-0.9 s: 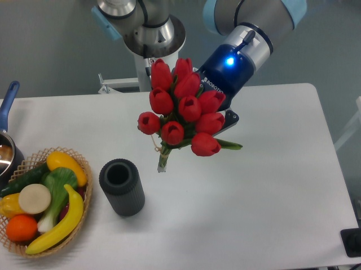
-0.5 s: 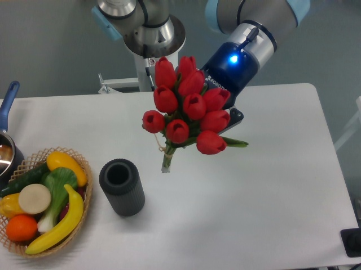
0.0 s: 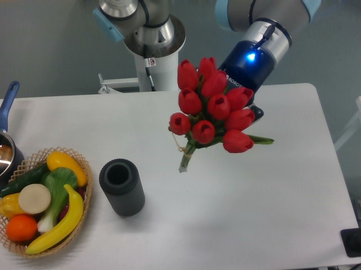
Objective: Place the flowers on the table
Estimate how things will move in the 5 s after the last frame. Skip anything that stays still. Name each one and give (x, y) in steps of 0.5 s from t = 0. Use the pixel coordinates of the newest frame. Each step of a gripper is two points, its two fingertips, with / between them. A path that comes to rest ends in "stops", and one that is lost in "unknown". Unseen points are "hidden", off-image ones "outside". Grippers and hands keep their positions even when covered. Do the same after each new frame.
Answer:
red tulip bouquet: (213, 111) (225, 121) (218, 141) (199, 157) (199, 166) (196, 176) (193, 182) (191, 185) (188, 191) stops
gripper: (205, 145)/(184, 130) (226, 151)/(203, 140) (234, 157)/(212, 150) (216, 166)/(198, 159) (222, 167)/(208, 158) (215, 176)/(203, 167) (214, 180)/(203, 170) (204, 184)/(194, 174) (213, 187)/(194, 168) (227, 179)/(200, 162) (257, 167)/(225, 149)

